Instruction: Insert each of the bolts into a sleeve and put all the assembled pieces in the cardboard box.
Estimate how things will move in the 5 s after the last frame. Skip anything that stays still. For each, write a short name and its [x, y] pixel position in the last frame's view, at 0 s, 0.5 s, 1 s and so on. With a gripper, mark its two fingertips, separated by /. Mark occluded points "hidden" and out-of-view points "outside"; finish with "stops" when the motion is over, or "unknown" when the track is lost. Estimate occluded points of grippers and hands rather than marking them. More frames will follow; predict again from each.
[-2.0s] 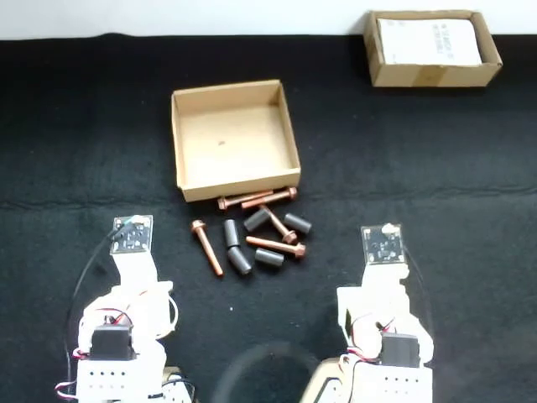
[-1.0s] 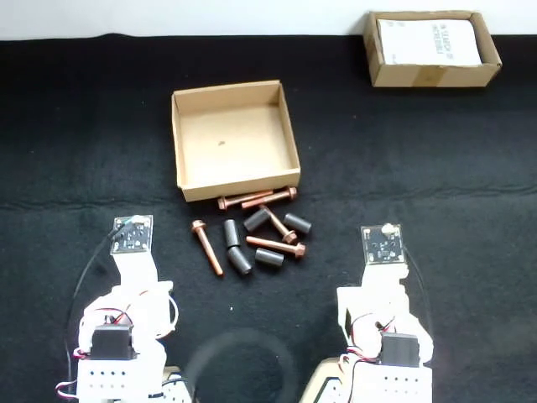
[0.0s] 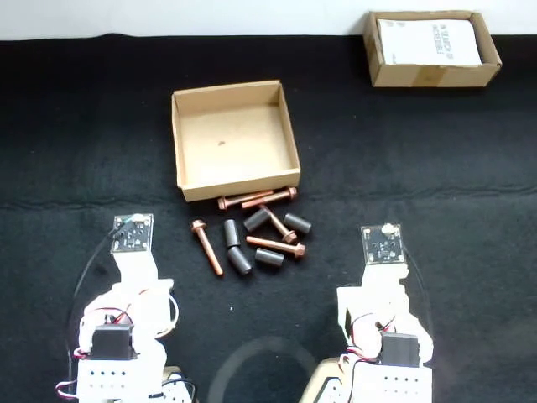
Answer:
copper bolt: [279, 225] [279, 225] [279, 225] hidden hidden hidden hidden [277, 225] [273, 221] [268, 222] [263, 224]
copper bolt: [277, 246] [277, 246] [277, 246] [277, 246] [277, 246] [277, 246] [277, 247] [277, 249] [276, 250] [274, 254] [271, 259]
dark metal sleeve: [257, 219] [257, 219] [257, 219] [257, 219] [257, 219] [257, 219] [257, 219] [257, 219] [254, 218] [249, 217] [243, 216]
left gripper: [151, 287]/[159, 287] [117, 243]/[126, 243] [119, 248]/[138, 246] [119, 249]/[141, 244] [118, 246]/[138, 239] [118, 243]/[136, 235] [119, 240]/[135, 232] [120, 238]/[134, 229] [120, 238]/[134, 229] [120, 239]/[135, 231] [120, 241]/[135, 233]
right gripper: [359, 296]/[368, 296] [359, 296]/[368, 296] [345, 279]/[354, 277] [324, 265]/[338, 260] [300, 253]/[321, 244] [282, 243]/[306, 230] [284, 238]/[307, 224] [286, 233]/[308, 218] [287, 230]/[302, 220] [273, 226]/[288, 217] [258, 222]/[274, 213]

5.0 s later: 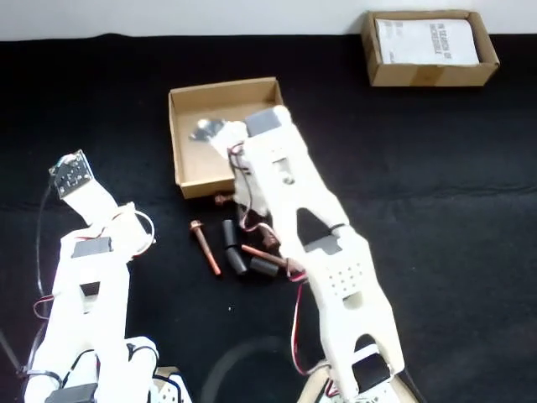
copper bolt: [206, 247] [206, 247] [206, 247] [206, 247] [206, 247] [205, 248] [202, 239] [200, 214] [187, 214] [197, 211] [229, 197]
dark metal sleeve: hidden hidden [321, 238] [353, 279] [363, 273] [370, 269] [383, 254] [385, 226] [353, 219] [312, 220] [278, 216]
left gripper: [120, 241]/[135, 233] [120, 249]/[141, 241] [139, 255]/[167, 249] [176, 248]/[205, 242] [189, 245]/[216, 237] [191, 243]/[212, 237] [193, 233]/[206, 231] [193, 212]/[208, 211] [178, 212]/[195, 212] [186, 207]/[204, 208] [214, 188]/[233, 191]
right gripper: [258, 222]/[274, 213] [256, 200]/[273, 191] [314, 245]/[332, 236] [345, 289]/[363, 280] [354, 283]/[373, 274] [362, 277]/[380, 270] [373, 259]/[393, 258] [371, 228]/[395, 233] [339, 220]/[364, 227] [298, 222]/[322, 224] [264, 220]/[288, 216]

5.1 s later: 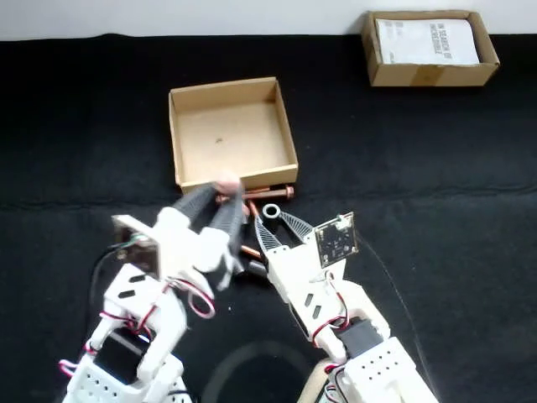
copper bolt: [235, 194] [247, 195] [259, 196] [271, 196] [275, 206] [278, 212] hidden hidden hidden hidden hidden
dark metal sleeve: [271, 215] hidden hidden hidden hidden [278, 218] hidden hidden hidden hidden [250, 174]
left gripper: [220, 185]/[239, 187] [234, 186]/[253, 190] [248, 188]/[266, 193] [262, 190]/[279, 196] [250, 196]/[296, 220] [222, 197]/[275, 227] [169, 191]/[199, 205] [117, 185]/[122, 184] [107, 186]/[113, 186] [108, 187]/[114, 187] [108, 192]/[114, 192]
right gripper: [258, 219]/[281, 214] [258, 219]/[281, 214] [258, 219]/[281, 214] [258, 219]/[281, 214] [262, 216]/[285, 213] [262, 205]/[284, 201] [256, 180]/[276, 173] [250, 155]/[267, 145] [254, 172]/[266, 157] [248, 172]/[263, 151] [241, 165]/[260, 148]

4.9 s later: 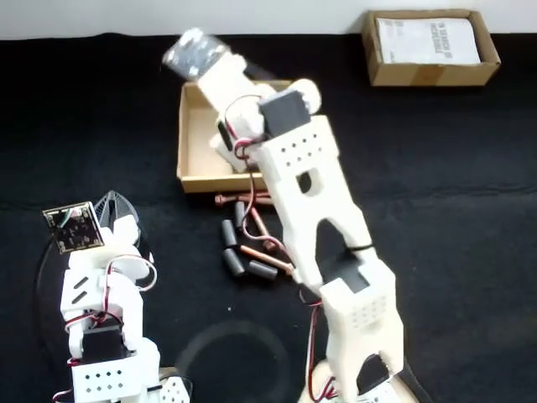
dark metal sleeve: [234, 262] [234, 262] [234, 262] hidden hidden hidden [230, 264] [224, 268] [222, 269] stops
left gripper: [109, 191]/[115, 191] [104, 196]/[110, 195] [99, 200]/[104, 199] [96, 205]/[102, 205] [95, 212]/[101, 211] [94, 219]/[101, 218] [94, 221]/[101, 220] [96, 225]/[103, 224] stops
right gripper: [238, 154]/[258, 139] [251, 207]/[265, 188] [263, 259]/[272, 236] [265, 280]/[272, 256] [261, 279]/[269, 256] [258, 279]/[266, 256] [252, 274]/[259, 256] [244, 265]/[252, 246] [240, 253]/[248, 233] [246, 272]/[256, 252] [246, 277]/[256, 260]

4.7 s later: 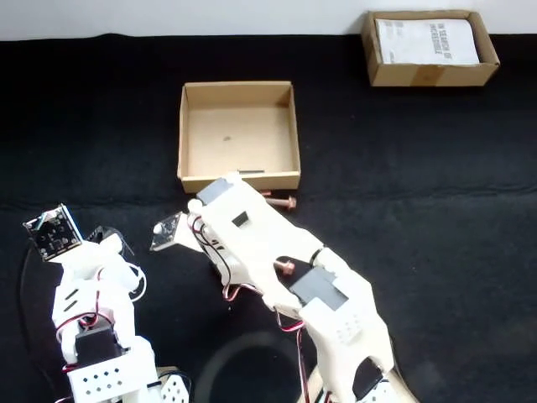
left gripper: [98, 228]/[105, 227] [99, 229]/[106, 228] [100, 230]/[106, 229] [104, 232]/[111, 232] [113, 247]/[120, 246] [132, 260]/[142, 262] [167, 250]/[183, 257] [220, 245]/[232, 261] [263, 248]/[262, 269] [274, 255]/[269, 270] [283, 242]/[279, 254]
right gripper: [248, 280]/[258, 260] [245, 276]/[254, 259] [241, 272]/[250, 258] [227, 243]/[236, 229] [267, 185]/[280, 170] [362, 173]/[381, 166] [461, 250]/[477, 256] outside outside outside outside

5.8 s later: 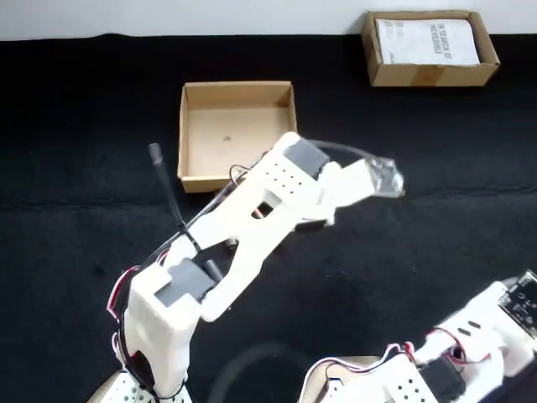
copper bolt: hidden [270, 196] [248, 164] [266, 169] [288, 177] [291, 176] [307, 190] [304, 188] [301, 188] stops
dark metal sleeve: hidden [440, 219] [336, 206] [311, 211] [297, 215] [299, 215] hidden hidden hidden hidden hidden
left gripper: [300, 212]/[300, 224] [274, 181]/[288, 190] [237, 159]/[258, 166] [257, 159]/[276, 168] [279, 165]/[299, 175] [283, 166]/[304, 174] [301, 180]/[320, 189] [297, 177]/[316, 187] stops
right gripper: [512, 280]/[529, 293] [425, 212]/[449, 224] [321, 204]/[346, 208] [297, 213]/[321, 213] [282, 218]/[306, 216] [284, 217]/[307, 213] [288, 218]/[311, 216] [286, 218]/[309, 216] [285, 219]/[308, 217] [284, 221]/[307, 219] [283, 223]/[306, 220]

